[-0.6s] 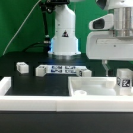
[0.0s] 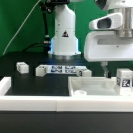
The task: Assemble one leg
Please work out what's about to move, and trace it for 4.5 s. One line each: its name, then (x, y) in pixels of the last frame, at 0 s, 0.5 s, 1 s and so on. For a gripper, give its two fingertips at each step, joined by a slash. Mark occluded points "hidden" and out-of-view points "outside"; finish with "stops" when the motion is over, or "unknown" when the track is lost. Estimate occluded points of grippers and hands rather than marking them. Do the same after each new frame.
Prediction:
gripper: (111, 79)/outside (118, 78)/(129, 78) (118, 78)/(130, 79) (118, 77)/(128, 79) (122, 77)/(127, 79) (120, 76)/(128, 80) (116, 76)/outside (112, 77)/outside (111, 77)/outside (117, 77)/(129, 78)

